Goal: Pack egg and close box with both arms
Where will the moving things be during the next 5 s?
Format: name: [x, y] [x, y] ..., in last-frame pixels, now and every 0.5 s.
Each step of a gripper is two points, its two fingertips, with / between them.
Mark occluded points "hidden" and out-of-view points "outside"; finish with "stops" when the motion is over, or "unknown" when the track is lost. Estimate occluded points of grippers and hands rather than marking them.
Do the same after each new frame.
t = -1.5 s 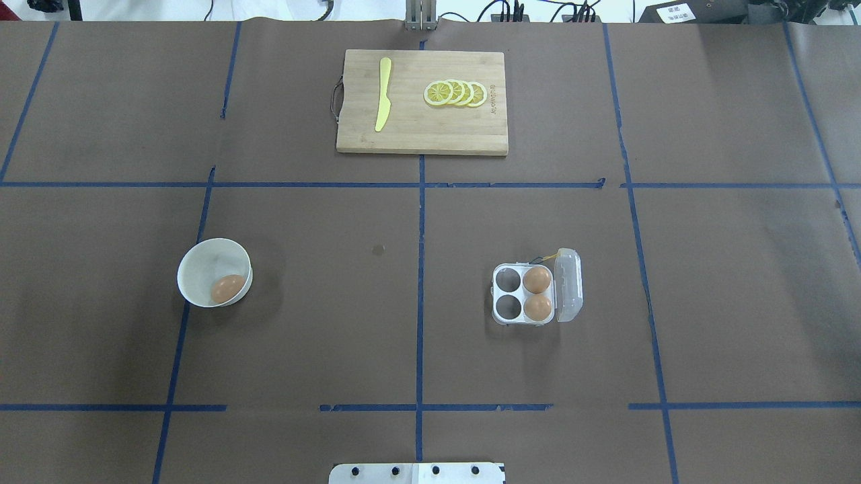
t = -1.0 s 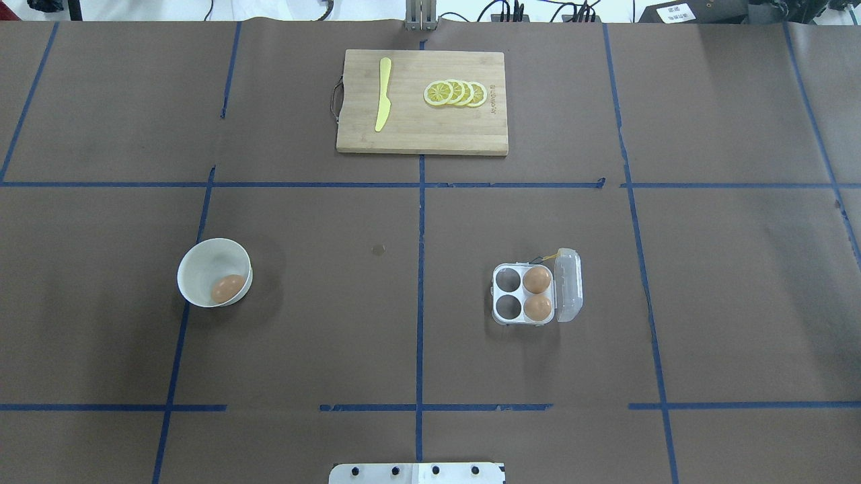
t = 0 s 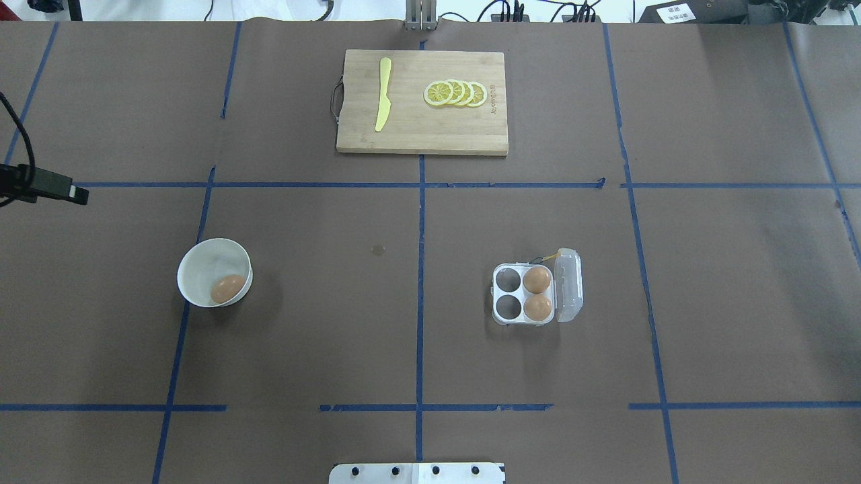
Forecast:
robot's left gripper: [35, 194]/[83, 196] [96, 222]/[144, 230] [131, 241]/[174, 251] [164, 246]/[201, 255] [182, 254]/[218, 263] [196, 259]/[231, 268] [200, 262]/[235, 272] [206, 272]/[240, 283] [206, 276]/[240, 287] stops

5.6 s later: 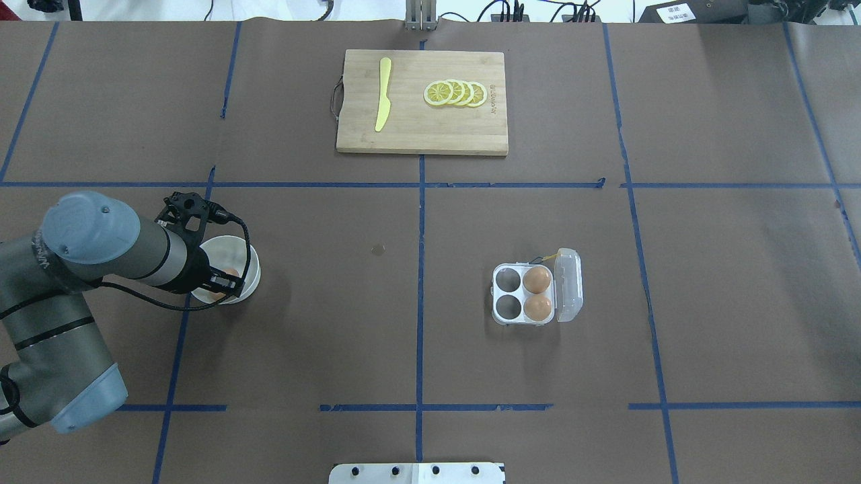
brown egg: [223, 284] [221, 268] [267, 237] [368, 222] [454, 237] [506, 255] [512, 257] [512, 265] [511, 285] [510, 301] [510, 301]
robot's left gripper: [215, 282]/[238, 290] [214, 269]/[238, 276] [243, 239]/[268, 244] [365, 220]/[390, 220] [454, 244]/[480, 244] [497, 259]/[524, 260] [498, 259]/[525, 262] [499, 259]/[527, 262] [489, 258]/[537, 263] [485, 234]/[538, 238] [434, 208]/[486, 209]
robot's right gripper: outside outside outside outside outside outside outside outside outside outside [835, 169]/outside

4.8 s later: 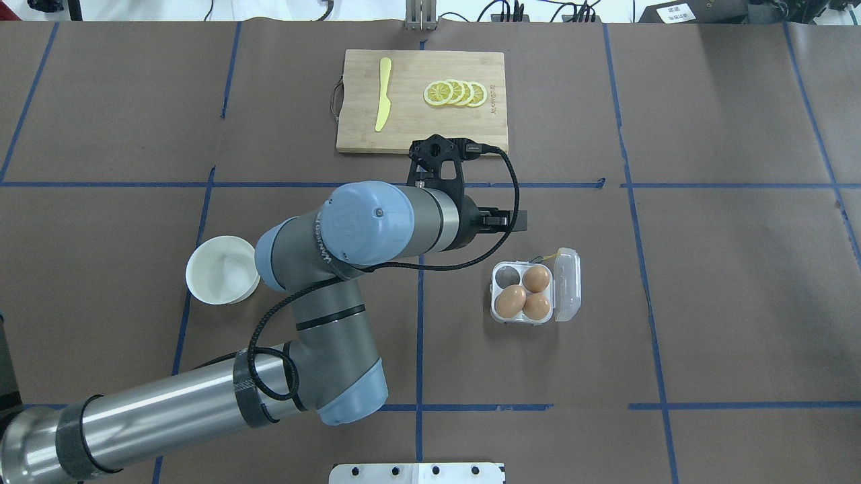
robot's left gripper: [459, 217]/[512, 219] [383, 182]/[437, 188] [291, 130]/[348, 143] [198, 73]/[258, 96] [116, 22]/[179, 55] [101, 12]/[165, 45] [86, 24]/[148, 57] outside/[43, 88] outside outside outside
robot's right gripper: outside [765, 185]/[819, 192] [670, 234]/[700, 240] [617, 272]/[628, 274] [588, 285]/[588, 285] [542, 287]/[542, 287] [502, 278]/[502, 278] [468, 267]/[468, 267] [485, 199]/[527, 210] [584, 129]/[637, 138] [738, 125]/[793, 112]

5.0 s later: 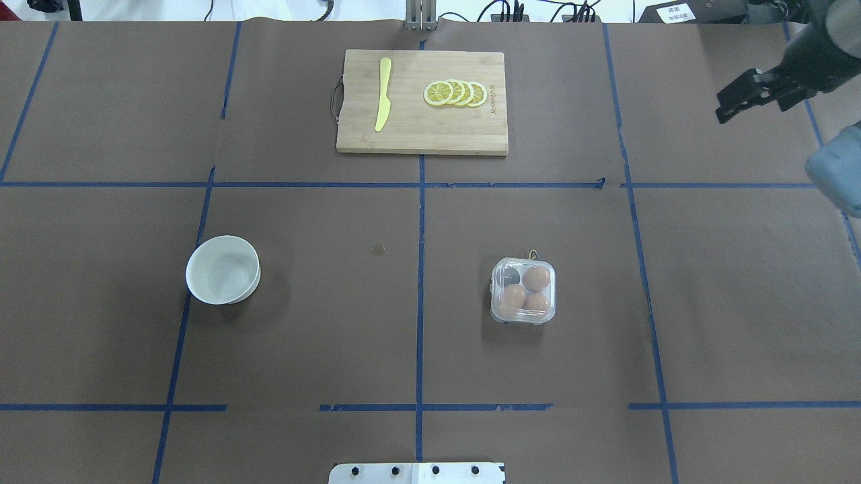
robot's right gripper: [721, 124]/[776, 113] outside outside outside outside outside outside outside outside outside outside

